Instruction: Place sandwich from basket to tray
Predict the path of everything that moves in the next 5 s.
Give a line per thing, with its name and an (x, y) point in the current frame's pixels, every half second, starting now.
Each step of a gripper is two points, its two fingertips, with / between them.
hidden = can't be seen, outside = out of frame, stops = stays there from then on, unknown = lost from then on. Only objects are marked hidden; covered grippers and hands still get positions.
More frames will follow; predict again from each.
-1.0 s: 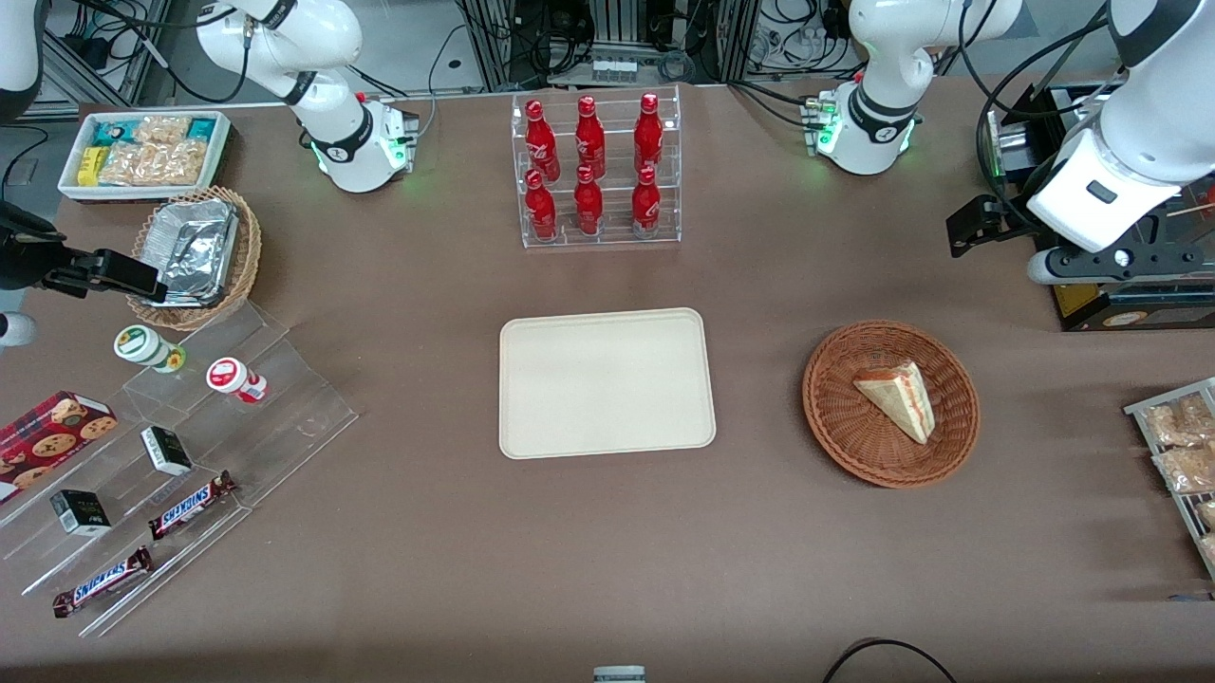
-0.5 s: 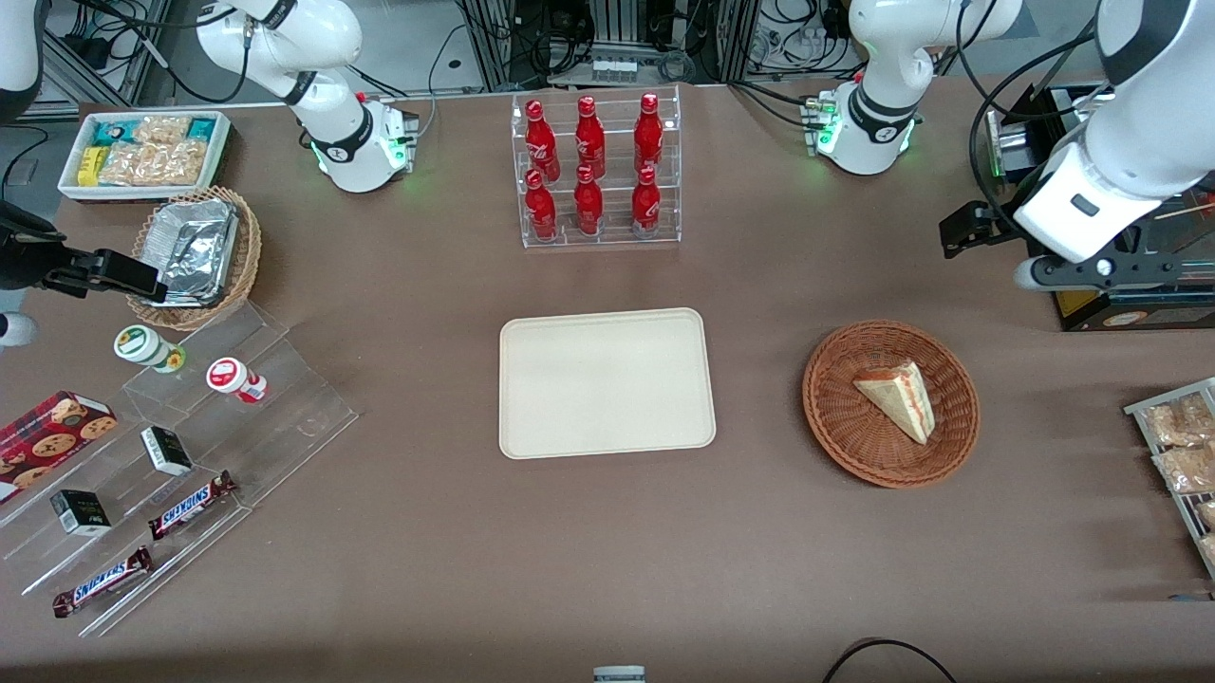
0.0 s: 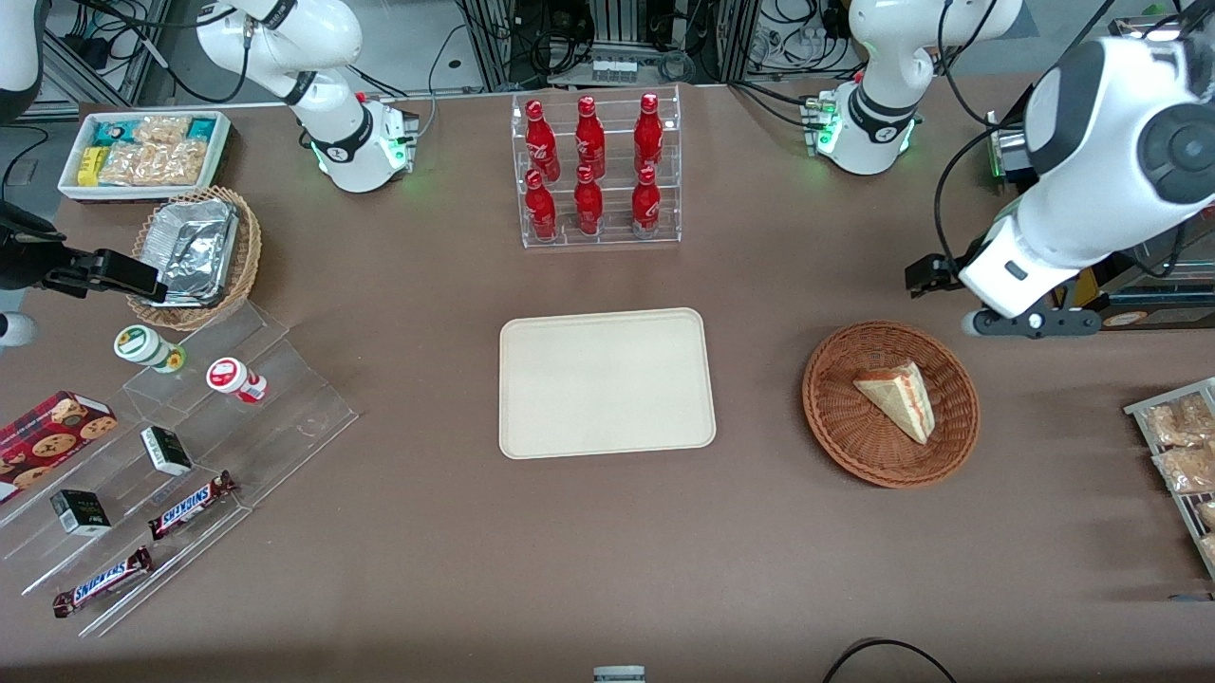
triangular sandwich: (900, 398) (900, 398) (900, 398) (900, 398) (900, 398) (900, 398) (900, 398) (900, 398) (897, 398) (872, 394) (791, 400)
gripper: (917, 291)/(985, 291) (897, 329)/(958, 328) (900, 341)/(957, 338) (902, 354)/(956, 342) (900, 380)/(940, 349) (893, 385)/(927, 349) (886, 395)/(919, 360) (881, 401)/(912, 367) (897, 391)/(909, 380) (872, 378)/(879, 373) (781, 367)/(789, 364)

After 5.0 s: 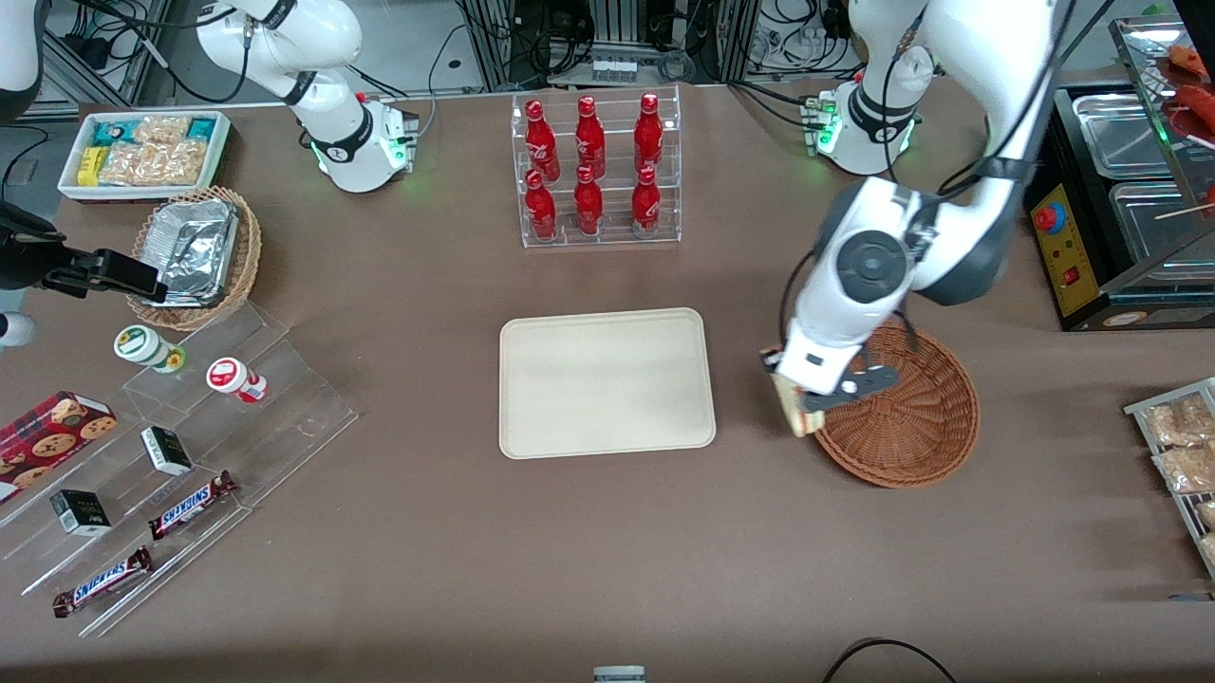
triangular sandwich: (797, 400) (734, 395) (671, 389) (607, 384) stops
gripper: (791, 368)/(799, 365) (703, 363)/(711, 362) (633, 358)/(641, 358) (601, 356)/(610, 355) (600, 360)/(608, 359) (600, 362)/(608, 360) (593, 363)/(613, 359) (577, 371)/(629, 361) (609, 355)/(669, 352) (719, 365)/(783, 364) (840, 349)/(908, 350)

